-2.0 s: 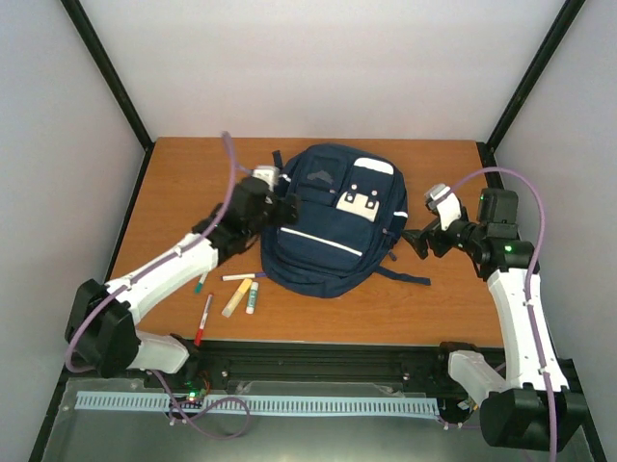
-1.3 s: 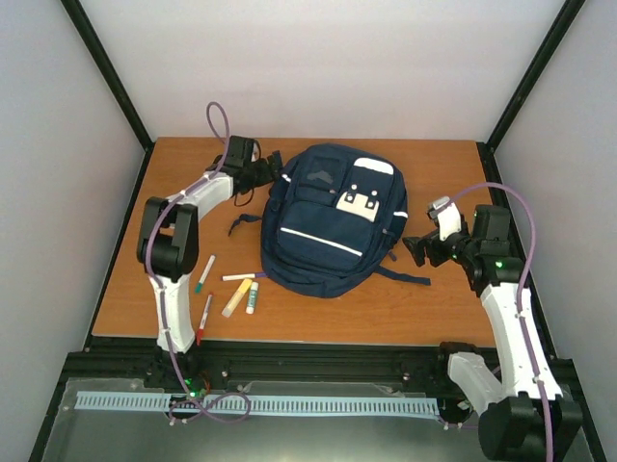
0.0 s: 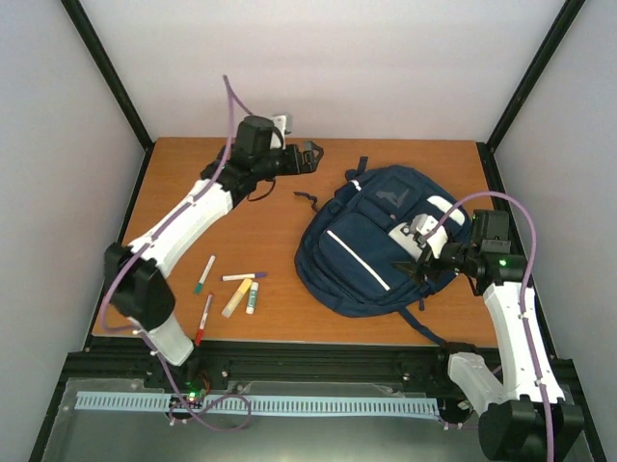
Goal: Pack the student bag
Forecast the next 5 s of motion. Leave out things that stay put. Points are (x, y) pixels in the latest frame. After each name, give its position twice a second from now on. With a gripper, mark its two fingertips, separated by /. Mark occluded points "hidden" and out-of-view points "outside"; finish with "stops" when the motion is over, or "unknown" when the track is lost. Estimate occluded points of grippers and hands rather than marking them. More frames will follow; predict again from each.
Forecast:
navy blue backpack: (383, 241) (383, 241) (383, 241) (384, 239) (388, 235) (391, 231) (391, 231) (391, 231) (389, 233) (376, 231) (373, 232)
white and green glue stick: (253, 297) (253, 297) (253, 297) (253, 297) (253, 297) (253, 297) (256, 295) (262, 292) (314, 252) (352, 227) hidden
robot's left gripper: (291, 156)/(323, 153) (256, 212)/(290, 212) (237, 246)/(267, 243) (241, 280)/(260, 278) (243, 294)/(263, 293) (244, 296)/(264, 295) (246, 299)/(264, 299) (255, 298)/(261, 298) (315, 254)/(319, 254) (354, 231)/(358, 228) (359, 228)/(370, 220)
robot's right gripper: (393, 264)/(412, 231) (399, 269)/(417, 238) (404, 237)/(423, 220) (350, 269)/(362, 248) (345, 278)/(354, 257) (362, 242)/(362, 241) (373, 231)/(373, 230) (373, 231)/(374, 230) (376, 224)/(376, 223) (365, 211)/(365, 211) (366, 207)/(367, 206)

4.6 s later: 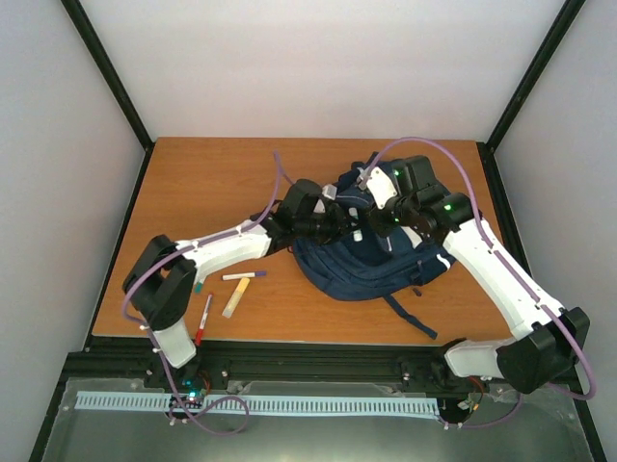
yellow highlighter: (237, 297) (237, 297) (237, 297) (240, 298) (245, 298) (263, 299) (322, 252) (363, 223) (370, 230) (371, 232) hidden
robot's left gripper: (357, 229)/(360, 226) (358, 228)/(369, 220) (278, 262)/(299, 261) (228, 289)/(252, 290) (238, 291)/(253, 290) (260, 292)/(268, 291) (325, 245)/(330, 243) (361, 215)/(365, 210) (358, 221)/(368, 211) (291, 241)/(320, 239) (223, 279)/(254, 275)
robot's right gripper: (364, 211)/(365, 210) (367, 207)/(367, 207) (365, 217)/(365, 216) (363, 218)/(364, 217) (363, 218)/(364, 218) (363, 218)/(364, 218) (364, 214)/(365, 213) (364, 209)/(364, 209) (364, 208)/(365, 208) (364, 223)/(365, 223) (362, 229)/(362, 228)

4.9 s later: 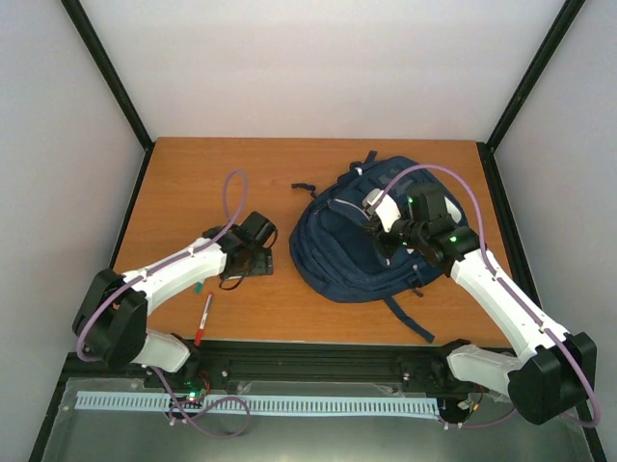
white marker with red cap: (203, 320) (203, 320) (203, 320) (222, 328) (229, 334) (228, 333) (237, 331) (270, 311) (316, 278) (344, 256) (361, 244)
robot's left gripper: (234, 268)/(265, 265) (203, 295)/(238, 285) (202, 309)/(231, 296) (229, 314)/(252, 305) (224, 317)/(247, 308) (220, 329)/(246, 328) (230, 323)/(245, 323) (247, 323)/(250, 323) (306, 274)/(308, 273) (350, 241)/(352, 240) (356, 234)/(361, 229)

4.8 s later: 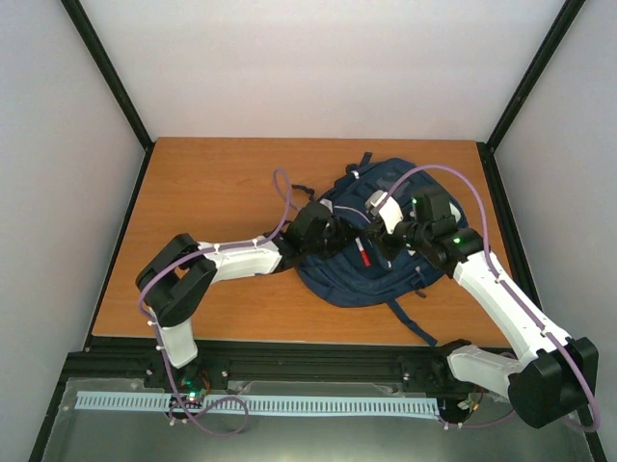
white marker with purple cap: (244, 275) hidden hidden (244, 275) (244, 272) (262, 261) (295, 247) (336, 246) (356, 238) (358, 240) (360, 242)
robot's left gripper: (355, 235)/(357, 234) (347, 243)/(360, 234) (265, 275)/(278, 261) (236, 281)/(246, 265) (239, 278)/(246, 267) (247, 268)/(249, 266) (285, 266)/(288, 264) (337, 247)/(340, 246) (356, 236)/(363, 232) (341, 246)/(356, 238) (254, 265)/(284, 259)

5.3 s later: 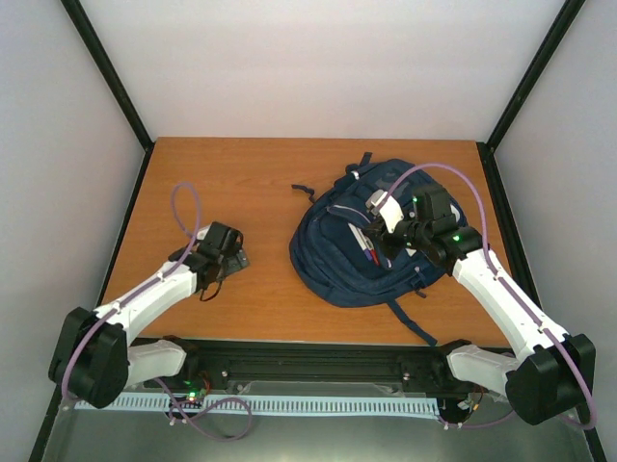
white marker with green cap: hidden (204, 274) (229, 275) (259, 284) (273, 300) (298, 289) (343, 256) (359, 250) (360, 251) hidden hidden
robot's left gripper: (204, 271)/(237, 255) (191, 277)/(219, 259) (226, 270)/(239, 263) (259, 280)/(274, 278) (269, 288)/(271, 289) (297, 275)/(299, 275) (339, 245)/(341, 244) (345, 238)/(352, 232) (304, 243)/(327, 234) (281, 244)/(302, 236) (302, 243)/(302, 243)
robot's right gripper: (364, 231)/(365, 230) (364, 231)/(365, 230) (364, 231)/(364, 230) (364, 232)/(364, 231) (364, 232)/(364, 231) (364, 232)/(364, 231) (364, 232)/(364, 231) (364, 232)/(364, 231) (361, 237)/(365, 231) (398, 227)/(411, 218) (426, 256)/(443, 247)

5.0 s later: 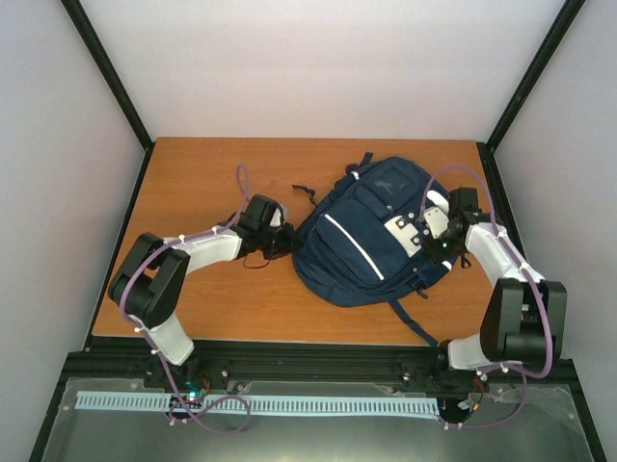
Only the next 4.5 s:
navy blue backpack: (371, 232) (344, 228) (331, 229) stops
robot's left gripper: (301, 247)/(302, 246) (303, 279)/(304, 279) (283, 296)/(306, 294) (257, 257)/(276, 256) (259, 248)/(278, 238) (279, 239)/(280, 238) (276, 235)/(278, 234) stops
robot's right gripper: (425, 255)/(441, 248) (390, 218)/(403, 209) (377, 206)/(393, 197) (357, 228)/(370, 215) (318, 265)/(324, 248) (291, 254)/(296, 237) (290, 258)/(296, 240) (290, 253)/(294, 240) (285, 262)/(290, 242) (288, 266)/(290, 256)

